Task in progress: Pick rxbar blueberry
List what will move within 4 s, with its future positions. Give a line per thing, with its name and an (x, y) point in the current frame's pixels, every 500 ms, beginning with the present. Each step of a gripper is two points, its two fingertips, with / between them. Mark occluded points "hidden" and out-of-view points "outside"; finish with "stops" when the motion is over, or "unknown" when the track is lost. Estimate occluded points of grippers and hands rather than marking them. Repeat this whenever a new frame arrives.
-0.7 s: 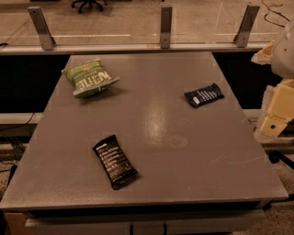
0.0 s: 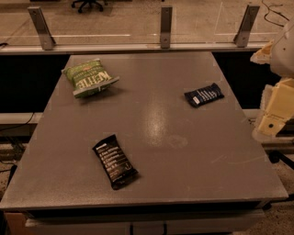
dark blue rxbar blueberry: (204, 95) (204, 95) (204, 95) (204, 95) (204, 95) (204, 96) (204, 97) (204, 92) (205, 75)
robot gripper: (258, 137)/(251, 59) (236, 130)/(236, 64) (215, 124)/(221, 70) (200, 118)/(209, 74) (198, 115)/(205, 78) (196, 110)/(201, 83) (195, 105)/(199, 88) (195, 98)/(198, 85) (197, 81)/(200, 66)

